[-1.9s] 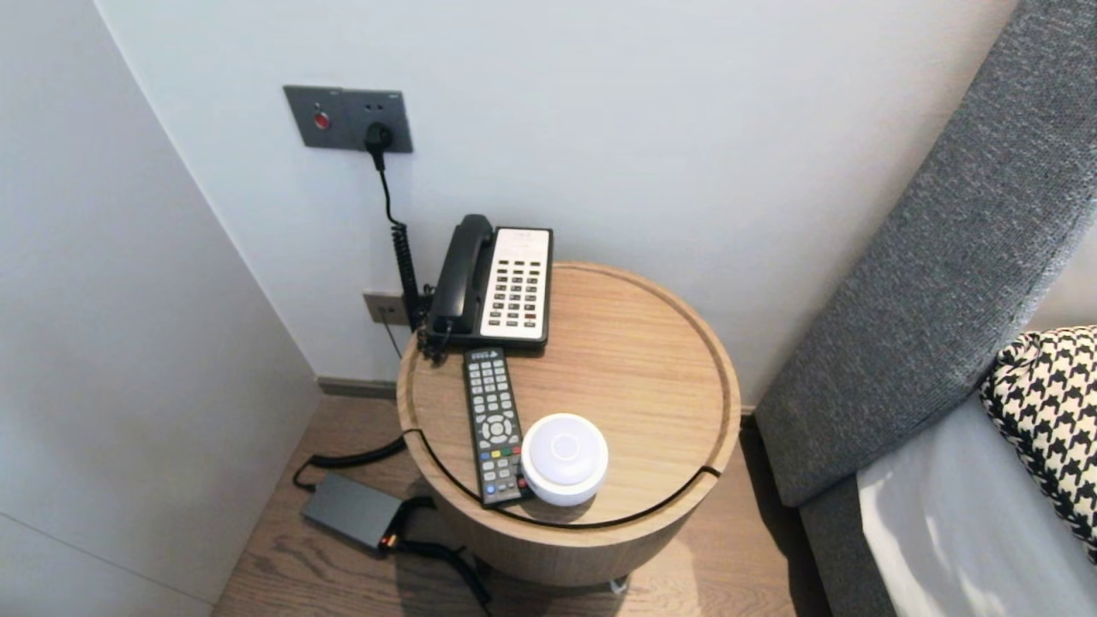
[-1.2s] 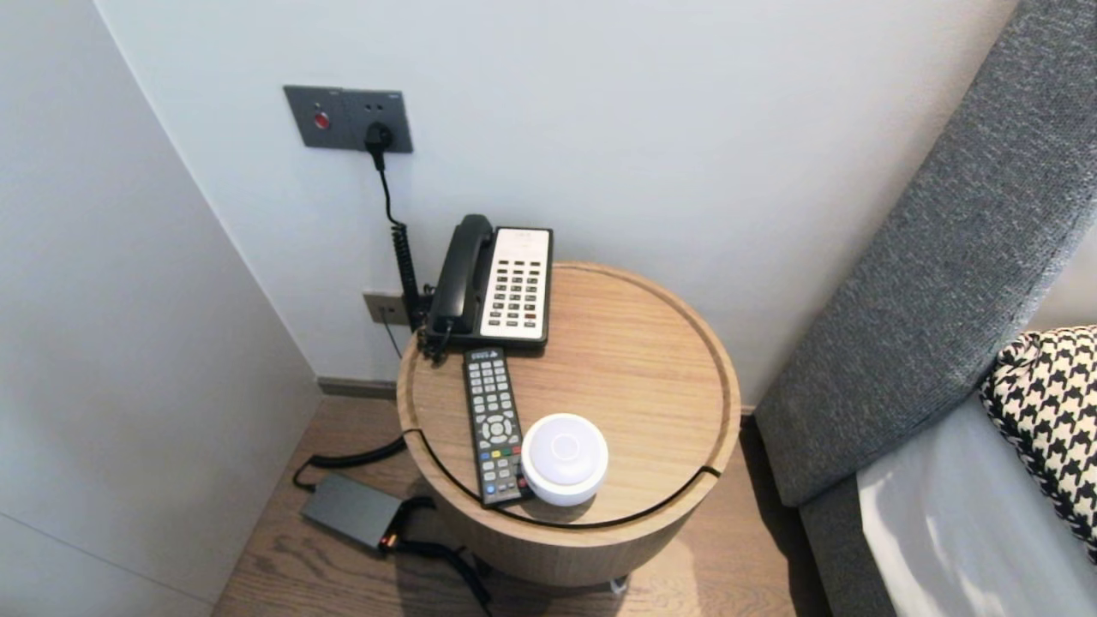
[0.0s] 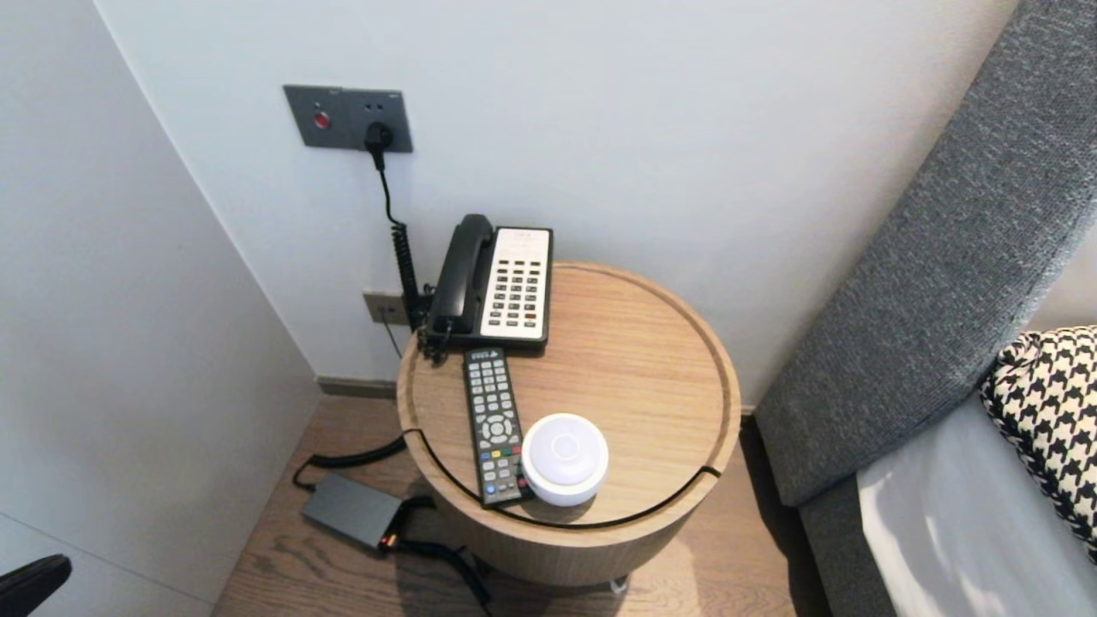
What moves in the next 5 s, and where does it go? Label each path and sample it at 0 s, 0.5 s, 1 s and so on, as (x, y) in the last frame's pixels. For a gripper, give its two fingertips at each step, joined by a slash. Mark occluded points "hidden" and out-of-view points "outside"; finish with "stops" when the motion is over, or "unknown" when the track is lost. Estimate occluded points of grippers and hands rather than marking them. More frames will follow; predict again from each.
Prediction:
wooden drawer with curved front: (559, 511) (559, 511) (559, 511) (559, 511) (559, 511) (558, 518) (554, 550) (549, 568) (545, 582) (542, 590) (542, 591)
robot's left gripper: (61, 570)/(64, 570) (272, 496)/(274, 496) (395, 459)/(396, 459) (434, 449)/(436, 449) (451, 456)/(452, 456) (451, 484)/(452, 483) (434, 513)/(435, 512) (420, 557)/(421, 557) (409, 596)/(411, 596) outside outside

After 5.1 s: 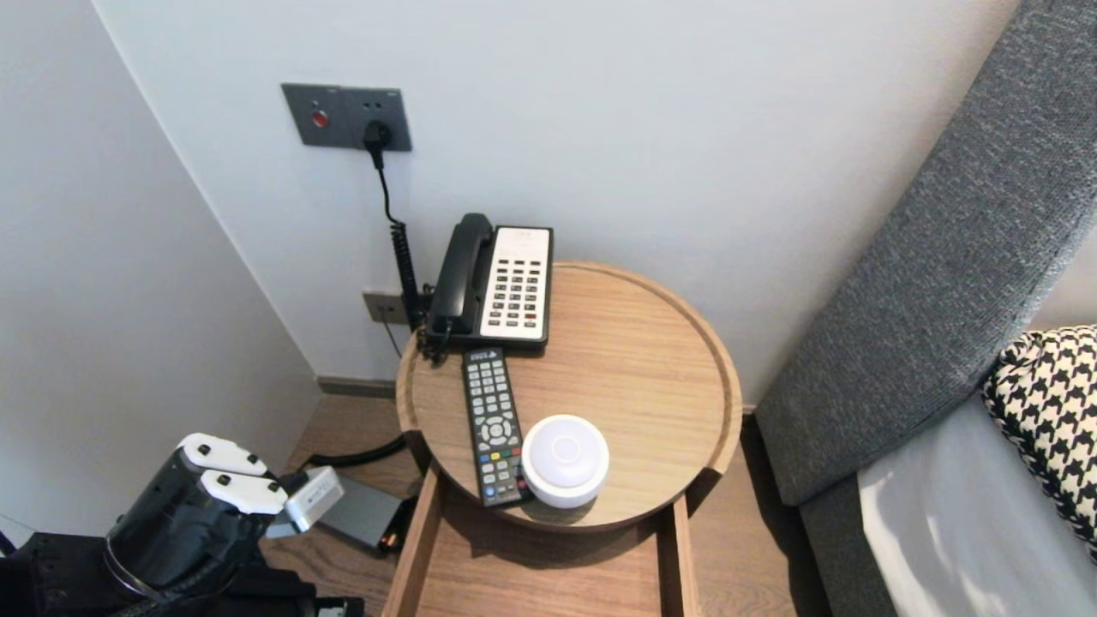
black remote control: (495, 427) (495, 427) (495, 427) (495, 427) (495, 427) (495, 427) (495, 427) (495, 427) (483, 436) (459, 454) (435, 472)
robot's left gripper: outside (401, 547)/(403, 547) (411, 422)/(413, 421) (450, 397)/(458, 394) (443, 418)/(505, 398) (441, 423)/(521, 401) (447, 417)/(532, 394) (454, 419)/(533, 399) (474, 417)/(516, 407) (458, 409)/(503, 399) (421, 441)/(474, 428)

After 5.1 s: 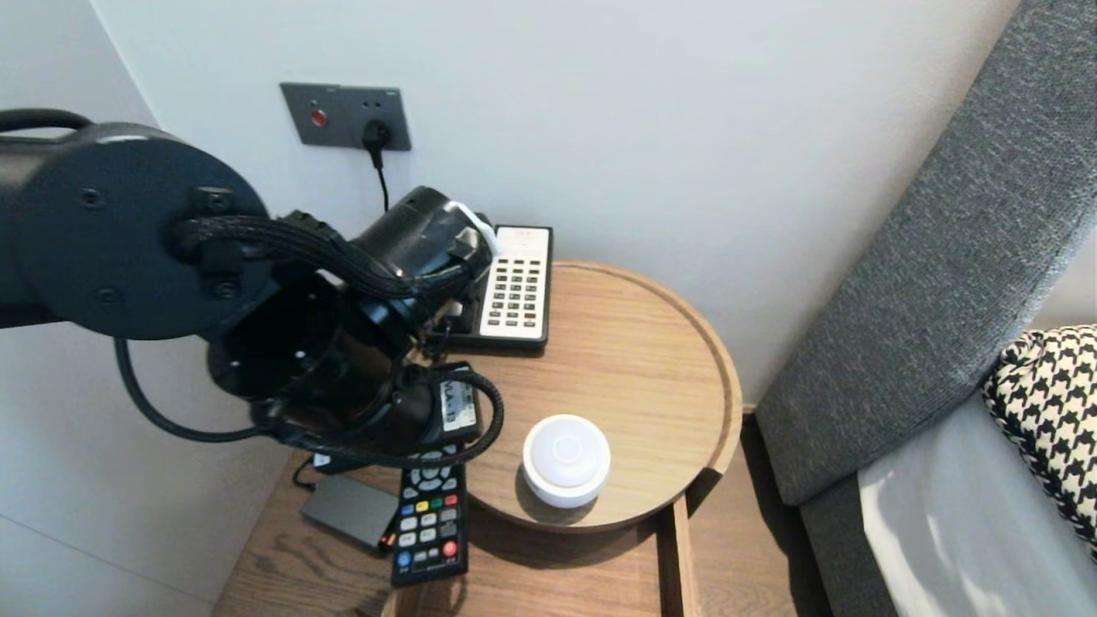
black remote control: (432, 475) (358, 586) (374, 614) (419, 612) (449, 610) (472, 607) (491, 601) (496, 587) (492, 586) (485, 591) (483, 587)
robot's left gripper: (412, 452)/(467, 439) outside outside outside outside (441, 611)/outside (465, 591)/(516, 595) (479, 574)/(528, 577) (477, 565)/(524, 567) (471, 564)/(517, 565) (470, 558)/(514, 558)

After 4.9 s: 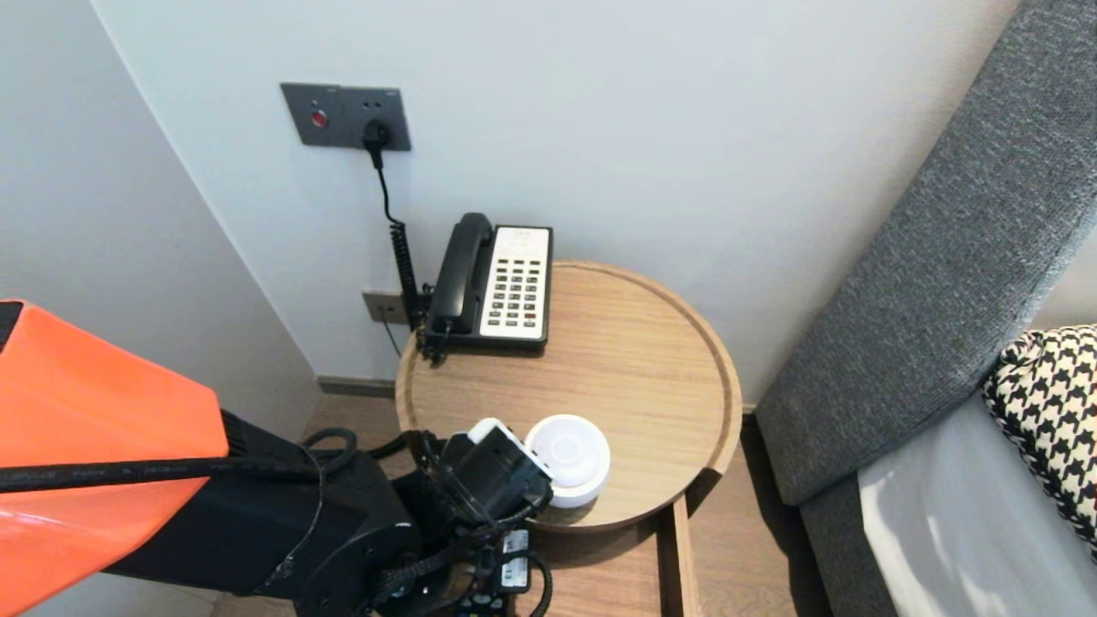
robot's left gripper: (473, 557)/(517, 558) (466, 558)/(509, 559) (467, 560)/(509, 561) (459, 563)/(515, 564) (452, 547)/(530, 548) (442, 525)/(508, 527) (456, 483)/(458, 483) (462, 406)/(464, 406) (497, 383)/(501, 383) (490, 405)/(555, 403) (513, 416)/(604, 420)

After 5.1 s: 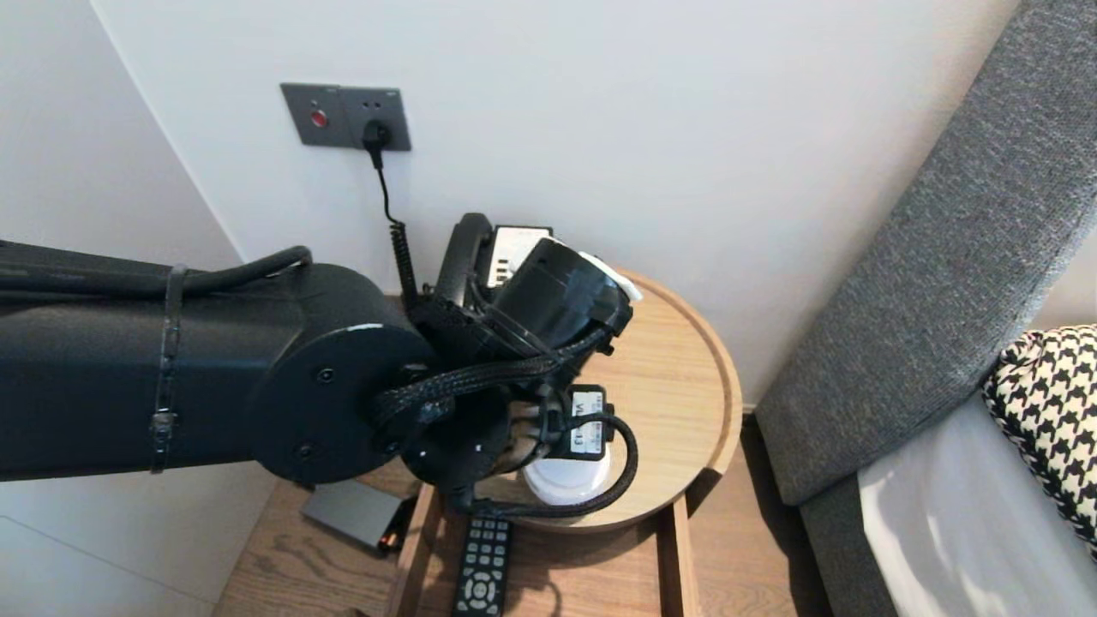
round white device: (566, 461) (566, 461) (566, 461) (566, 461) (565, 460) (562, 453) (553, 462) (545, 513) (542, 547) hidden hidden
robot's left gripper: (515, 417)/(607, 423) (521, 411)/(618, 422) (520, 422)/(620, 434) (522, 436)/(623, 452) (529, 445)/(619, 461) (533, 444)/(613, 458) (523, 434)/(612, 449) (515, 497)/(610, 525) (514, 551)/(607, 591) (510, 579)/outside (513, 590)/outside

